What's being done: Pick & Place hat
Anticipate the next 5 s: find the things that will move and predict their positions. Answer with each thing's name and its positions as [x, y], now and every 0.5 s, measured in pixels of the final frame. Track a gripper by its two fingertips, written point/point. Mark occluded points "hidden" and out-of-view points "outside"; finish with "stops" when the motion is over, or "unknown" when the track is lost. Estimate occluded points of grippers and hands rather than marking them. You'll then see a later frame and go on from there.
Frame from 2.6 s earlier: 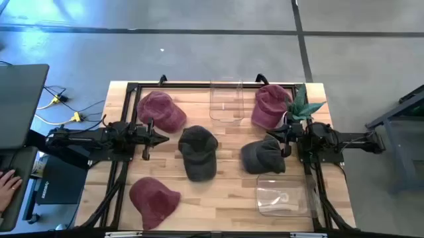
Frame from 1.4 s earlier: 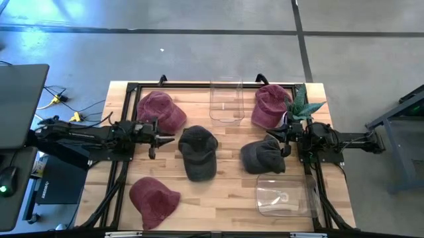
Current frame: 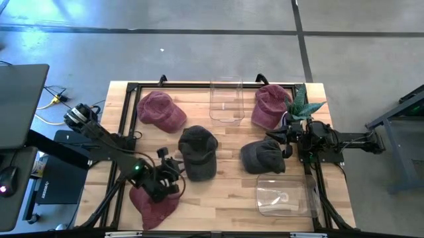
dark gray baseball cap: [198, 153] [198, 153] [198, 149] [198, 140] [197, 139] [197, 146] [197, 154] [202, 157] [211, 157] [218, 156] [219, 151]
robot's left gripper: [185, 163]/[186, 168] [204, 178]/[202, 190] [204, 169]/[202, 177] [195, 156]/[195, 157] [187, 158]/[187, 158] [169, 145]/[169, 145] [170, 152]/[170, 152] [197, 173]/[197, 173] [193, 140]/[193, 140] [203, 143]/[203, 143] [206, 142]/[206, 144]
robot's right gripper: [265, 133]/[265, 133] [266, 132]/[266, 132] [265, 132]/[265, 132] [265, 132]/[265, 132] [265, 132]/[265, 132] [268, 129]/[268, 129] [266, 129]/[266, 129] [264, 131]/[264, 131] [252, 139]/[252, 139] [219, 150]/[220, 141] [214, 146]/[215, 145]

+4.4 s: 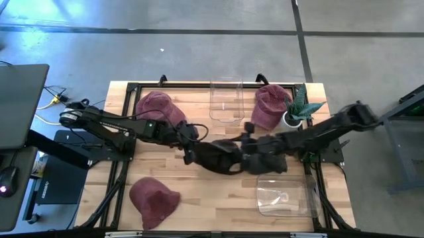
dark gray baseball cap: [217, 157] [219, 152] [220, 148] [224, 144] [229, 141] [221, 138] [216, 135] [217, 134] stops
robot's left gripper: [201, 143]/[201, 143] [204, 143]/[205, 143] [195, 128]/[198, 138] [199, 131]/[205, 140] [216, 124]/[219, 132] [212, 124]/[212, 125] [205, 120]/[205, 120] [202, 119]/[202, 119] [204, 125]/[204, 125] [210, 134]/[210, 134] [205, 130]/[205, 130]
robot's right gripper: [225, 150]/[226, 142] [214, 147]/[214, 145] [220, 135]/[220, 135] [232, 127]/[232, 127] [232, 128]/[233, 127] [233, 131]/[234, 128] [237, 144]/[238, 140] [220, 138]/[220, 138] [218, 128]/[218, 128] [217, 120]/[217, 120] [214, 133]/[214, 133]

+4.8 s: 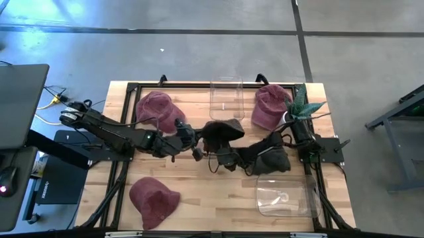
dark gray baseball cap: [221, 134] [217, 136] [217, 134] [217, 133] [217, 134] [214, 150] [214, 158] [216, 163] [217, 162] [219, 155] [220, 151]
robot's left gripper: [207, 132]/[207, 132] [202, 127]/[202, 127] [201, 123]/[201, 123] [201, 122]/[201, 122] [201, 123]/[201, 123] [204, 139]/[204, 139] [204, 141]/[206, 147] [198, 144]/[201, 150] [193, 159]/[193, 167] [206, 173]/[206, 181] [215, 156]/[217, 162]
robot's right gripper: [215, 123]/[215, 123] [212, 150]/[213, 149] [217, 171]/[216, 166] [228, 155]/[224, 150] [225, 148]/[224, 147] [224, 183]/[224, 182] [218, 180]/[217, 179] [221, 174]/[221, 173] [224, 174]/[224, 174] [223, 158]/[223, 158] [228, 156]/[228, 152]

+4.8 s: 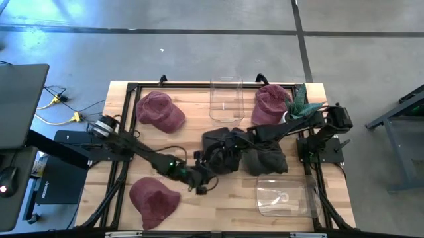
robot's left gripper: [215, 167]/[216, 175] [211, 153]/[214, 159] [217, 157]/[219, 164] [217, 153]/[219, 159] [217, 153]/[219, 159] [219, 151]/[222, 157] [212, 147]/[215, 153] [221, 149]/[224, 156] [228, 153]/[230, 159] [213, 148]/[215, 154] [203, 158]/[203, 165]
robot's right gripper: [223, 155]/[224, 153] [231, 148]/[233, 141] [237, 156]/[239, 149] [234, 161]/[238, 153] [233, 166]/[236, 160] [229, 157]/[233, 151] [235, 153]/[236, 152] [236, 156]/[236, 156] [236, 160]/[236, 160] [242, 158]/[243, 156] [250, 155]/[254, 149]

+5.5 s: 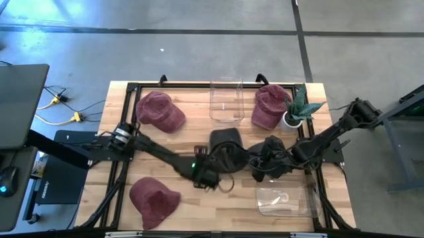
dark gray baseball cap: [227, 151] [228, 149] [227, 149] [219, 147] [213, 145] [211, 143] [211, 144] [212, 146] [211, 149] [211, 153] [211, 159]
robot's left gripper: [206, 159]/[206, 166] [200, 143]/[203, 149] [197, 138]/[200, 145] [210, 157]/[211, 164] [179, 131]/[182, 137] [192, 145]/[195, 152] [202, 150]/[203, 156] [201, 146]/[202, 150] [206, 160]/[206, 161] [201, 157]/[201, 157] [200, 159]/[200, 159]
robot's right gripper: [245, 160]/[248, 153] [244, 163]/[247, 157] [245, 146]/[247, 142] [244, 143]/[244, 142] [224, 167]/[224, 167] [230, 164]/[229, 159] [227, 158]/[227, 156] [226, 158]/[226, 157] [227, 160]/[227, 160] [228, 165]/[228, 164] [228, 170]/[228, 169]

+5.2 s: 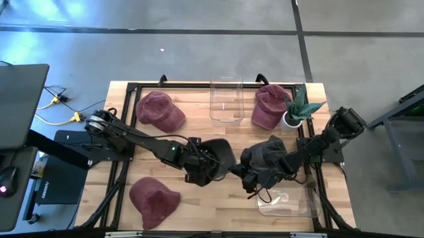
dark gray baseball cap: [211, 161] [211, 165] [212, 166] [210, 155] [212, 165] [230, 196] [233, 199] [237, 202] [240, 204] [248, 192] [259, 169]
robot's left gripper: [203, 159]/[203, 159] [210, 157]/[210, 157] [209, 160]/[209, 160] [201, 165]/[201, 165] [178, 155]/[178, 155] [194, 162]/[194, 162] [220, 163]/[219, 167] [243, 173]/[235, 185] [240, 181]/[236, 186] [236, 186]/[236, 186] [230, 162]/[230, 162]
robot's right gripper: [228, 170]/[228, 169] [228, 175]/[228, 175] [228, 175]/[228, 175] [226, 166]/[226, 166] [231, 173]/[231, 173] [258, 187]/[258, 186] [268, 191]/[268, 191] [265, 188]/[264, 187] [263, 188]/[263, 188] [255, 182]/[253, 179] [251, 160]/[250, 150]

